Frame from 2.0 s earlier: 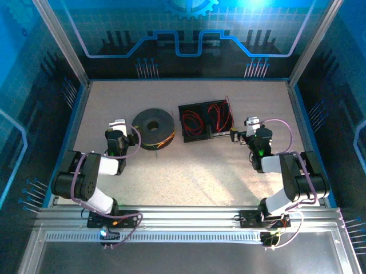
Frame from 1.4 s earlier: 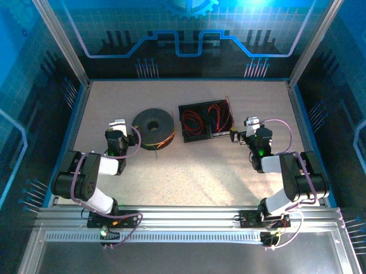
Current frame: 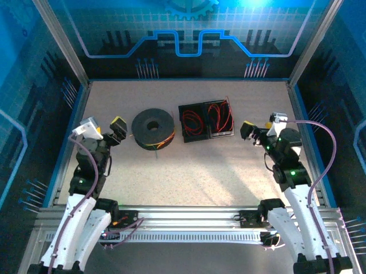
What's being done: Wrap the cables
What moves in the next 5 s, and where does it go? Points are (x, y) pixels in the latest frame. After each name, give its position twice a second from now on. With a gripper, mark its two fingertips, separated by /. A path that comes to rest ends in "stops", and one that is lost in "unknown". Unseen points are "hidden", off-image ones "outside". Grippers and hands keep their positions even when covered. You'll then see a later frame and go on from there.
dark grey cable spool: (153, 129) (153, 129) (153, 129) (157, 128) (156, 126) (154, 133) (159, 134) (161, 132) (162, 130) stops
red cable: (221, 116) (221, 116) (221, 116) (221, 116) (221, 116) (221, 116) (220, 116) (221, 115) (224, 110) (227, 104) (231, 98)
robot's left gripper: (99, 125)/(118, 118) (116, 135)/(124, 123) (127, 119)/(130, 110) (140, 121)/(141, 116) (141, 112)/(141, 112) (156, 116)/(156, 116) (166, 118)/(167, 118) (165, 115)/(171, 115) (166, 116)/(174, 117) (167, 116)/(179, 117) (157, 109)/(179, 109)
robot's right gripper: (245, 122)/(265, 124) (235, 133)/(245, 134) (232, 135)/(240, 137) (228, 136)/(237, 137) (231, 125)/(240, 126) (234, 113)/(238, 113) (230, 117)/(235, 117) (230, 115)/(235, 115) (229, 117)/(234, 117) (230, 116)/(231, 116) (241, 106)/(241, 106)

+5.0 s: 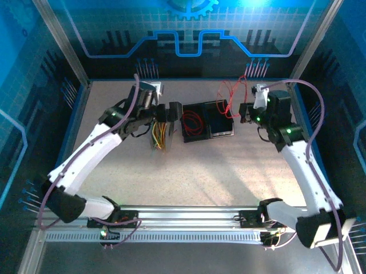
red cable: (231, 98) (204, 126) (193, 137) (195, 133) (194, 131) (193, 131) (194, 131) (195, 129) (196, 124) (202, 126) (209, 129)
robot's left gripper: (157, 109)/(179, 109) (164, 123)/(169, 123) (182, 133)/(188, 133) (179, 136)/(185, 135) (174, 134)/(181, 129) (176, 132)/(180, 128) (179, 131)/(183, 129) (182, 129)/(183, 129) (151, 120)/(152, 120) (144, 115)/(144, 115) (180, 111)/(181, 111)
robot's right gripper: (241, 105)/(241, 105) (220, 134)/(220, 134) (205, 146)/(205, 145) (211, 142)/(212, 142) (210, 142)/(210, 142) (208, 142)/(208, 142) (208, 144)/(209, 143) (211, 144)/(211, 143) (238, 135)/(238, 134) (255, 138)/(256, 138) (235, 143)/(251, 143)

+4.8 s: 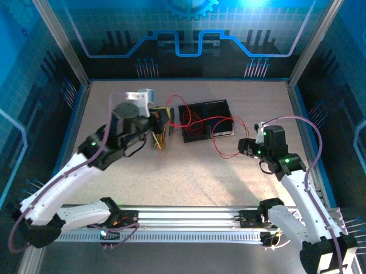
red cable: (207, 126) (212, 133) (210, 137) (209, 142) (210, 144) (209, 146) (207, 146) (204, 148) (207, 156) (211, 161) (212, 157)
robot's left gripper: (167, 110)/(167, 110) (187, 113)/(187, 113) (180, 116)/(181, 116) (178, 121)/(178, 121) (179, 123)/(179, 123) (179, 124)/(179, 124) (179, 125)/(179, 125) (176, 125)/(176, 125) (181, 131)/(181, 131) (185, 131)/(185, 132) (184, 123)/(184, 123)
robot's right gripper: (241, 143)/(252, 144) (235, 139)/(249, 138) (241, 137)/(248, 139) (238, 138)/(242, 140) (237, 139)/(241, 140) (232, 142)/(236, 143) (228, 144)/(231, 144) (223, 148)/(227, 149) (221, 149)/(225, 150) (221, 153)/(227, 154) (221, 158)/(226, 160)

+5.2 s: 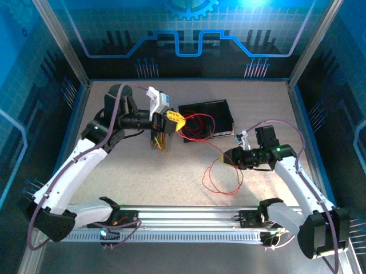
red cable: (212, 154) (213, 150) (194, 123) (197, 115) (214, 119) (226, 124) (232, 130) (234, 133) (240, 138) (239, 145) (234, 144)
robot's left gripper: (184, 121)/(184, 121) (187, 113)/(187, 113) (139, 79)/(139, 79) (134, 74)/(134, 74) (177, 89)/(177, 89) (198, 96)/(198, 96) (201, 102)/(201, 102) (201, 103)/(201, 103) (199, 104)/(199, 104) (199, 109)/(199, 109) (195, 96)/(195, 96)
robot's right gripper: (221, 160)/(225, 162) (225, 169)/(225, 169) (238, 153)/(239, 153) (255, 148)/(256, 148) (239, 143)/(256, 148) (236, 124)/(246, 127) (218, 112)/(223, 116) (213, 113)/(214, 115) (232, 113)/(232, 113) (233, 110)/(233, 110) (227, 117)/(227, 117)

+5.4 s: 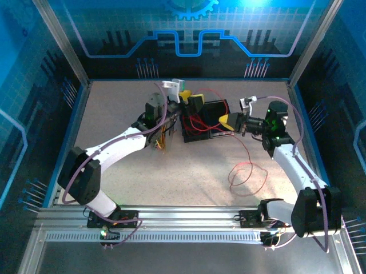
red cable: (230, 143) (229, 142) (228, 141) (226, 140) (226, 139) (199, 125) (197, 130) (196, 129) (215, 128) (234, 126) (233, 121)
robot's left gripper: (190, 92)/(202, 95) (162, 87)/(180, 90) (200, 120)/(207, 117) (211, 116)/(212, 113) (211, 113)/(211, 113) (189, 101)/(189, 101) (186, 104)/(186, 104) (187, 106)/(188, 105) (177, 116)/(177, 116) (151, 114)/(151, 114) (166, 108)/(167, 108)
robot's right gripper: (220, 120)/(220, 120) (230, 114)/(230, 115) (228, 114)/(228, 114) (225, 116)/(226, 117) (225, 115)/(225, 119) (225, 121)/(229, 123) (200, 126)/(203, 124) (191, 129)/(194, 127) (237, 109)/(238, 109) (277, 116)/(278, 116) (253, 126)/(272, 132)

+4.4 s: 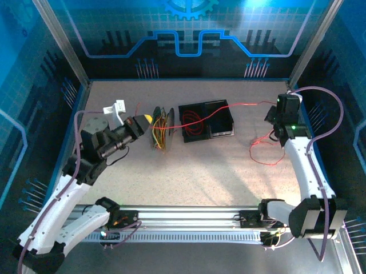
red cable: (234, 127) (234, 122) (233, 118) (231, 119) (230, 122) (230, 128) (226, 134) (222, 138) (217, 139) (213, 139) (211, 137)
robot's left gripper: (150, 117)/(150, 117) (164, 110)/(165, 110) (163, 107)/(164, 107) (164, 107)/(165, 107) (164, 112)/(164, 112) (166, 113)/(167, 113) (143, 112)/(163, 111) (137, 111)/(158, 108) (137, 107)/(157, 105) (145, 114)/(160, 113) (151, 114)/(159, 113)
robot's right gripper: (279, 113)/(280, 113) (255, 127)/(270, 131) (259, 117)/(276, 126) (221, 127)/(236, 119) (187, 143)/(189, 125) (185, 130)/(185, 129) (184, 150)/(184, 149) (177, 151)/(177, 150) (178, 151)/(178, 151) (178, 146)/(178, 146) (174, 145)/(174, 144)

